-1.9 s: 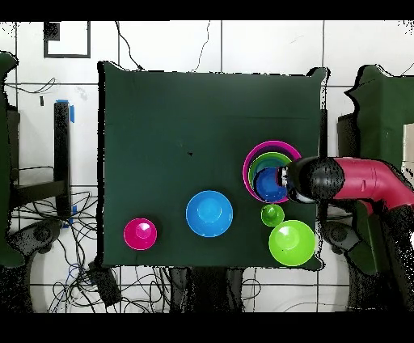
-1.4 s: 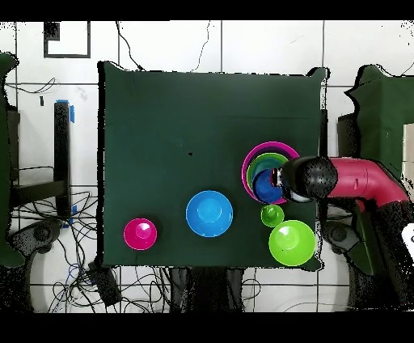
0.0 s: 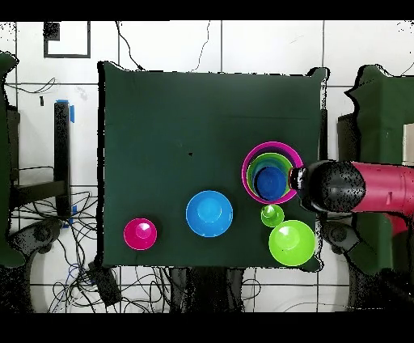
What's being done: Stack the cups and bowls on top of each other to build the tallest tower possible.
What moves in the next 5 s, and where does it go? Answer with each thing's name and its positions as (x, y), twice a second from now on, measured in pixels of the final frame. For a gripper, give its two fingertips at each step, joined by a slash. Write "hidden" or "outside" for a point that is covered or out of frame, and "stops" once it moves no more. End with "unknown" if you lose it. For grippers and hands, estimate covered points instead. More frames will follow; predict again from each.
robot gripper: (287, 185)/(303, 186) (296, 190)/(314, 192) (286, 196)/(303, 197) (273, 198)/(289, 199) (263, 195)/(279, 196) (254, 193)/(270, 195) (249, 193)/(264, 194) (247, 193)/(263, 195) stops

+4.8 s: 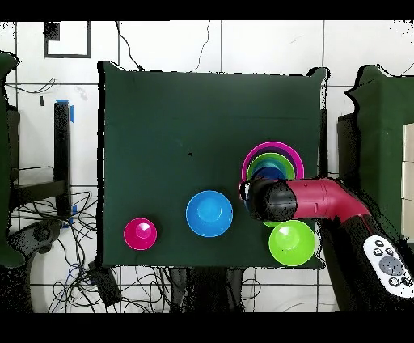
robot gripper: (245, 195)/(261, 197) (245, 196)/(260, 197) (243, 197)/(258, 198) (239, 197)/(255, 198) (244, 198)/(259, 199) (252, 200)/(268, 201) (259, 200)/(275, 202) (255, 199)/(271, 200) (243, 200)/(260, 202) (228, 205)/(245, 207) (216, 210)/(232, 211)

